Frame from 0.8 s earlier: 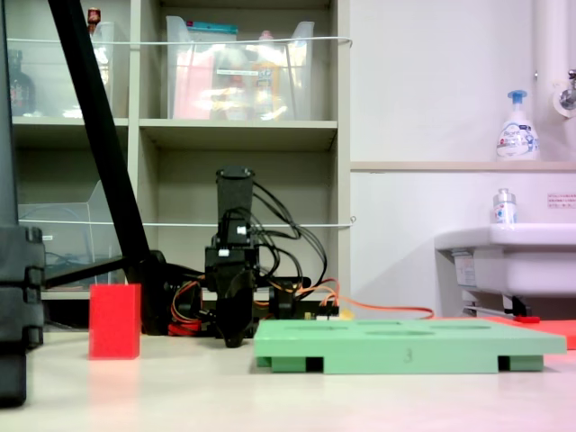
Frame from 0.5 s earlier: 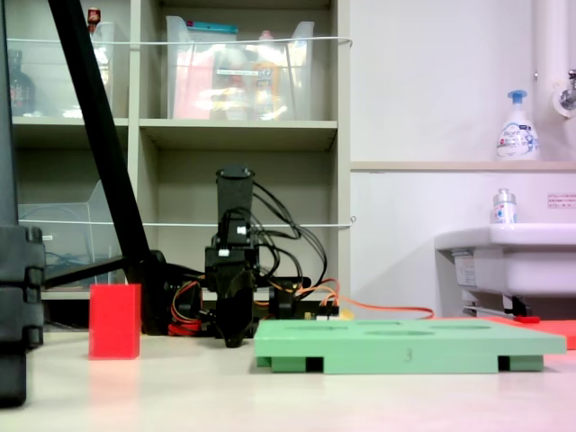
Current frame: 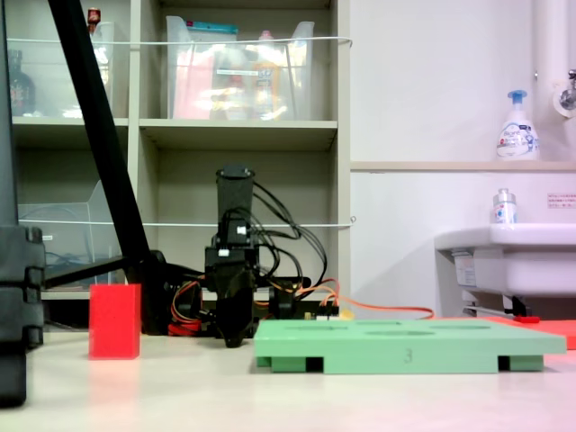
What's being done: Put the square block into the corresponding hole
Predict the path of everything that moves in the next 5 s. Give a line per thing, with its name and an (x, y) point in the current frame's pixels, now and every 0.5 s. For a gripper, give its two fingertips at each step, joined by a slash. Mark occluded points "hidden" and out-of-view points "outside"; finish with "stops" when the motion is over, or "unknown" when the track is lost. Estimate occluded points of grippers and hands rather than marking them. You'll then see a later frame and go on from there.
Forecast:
red square block: (114, 321) (114, 321) (114, 321) (114, 321) (114, 321) (120, 320) (133, 318) (147, 253) (283, 251) (373, 264) (386, 285)
black robot gripper: (230, 346)/(237, 346) (150, 330)/(207, 345) (150, 249)/(208, 262) (113, 237)/(193, 254) (63, 269)/(171, 300) (62, 296)/(162, 332) (104, 322)/(162, 332) (132, 247)/(178, 257) (261, 251)/(310, 253) (346, 265)/(398, 264) (360, 285)/(411, 286)

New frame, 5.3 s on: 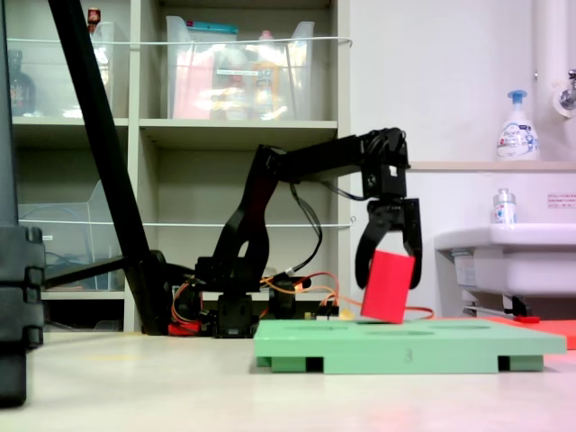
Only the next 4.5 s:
red square block: (388, 287) (382, 289) (376, 291) (375, 295) (385, 307) (380, 315) (377, 319) stops
black robot gripper: (363, 287)/(412, 288) (357, 288)/(406, 290) (350, 290)/(400, 292) (349, 293)/(399, 296) (354, 302)/(411, 311) (341, 275)/(419, 297) (320, 247)/(403, 274) (284, 285)/(338, 301) (248, 323)/(272, 329) (227, 346)/(233, 346)

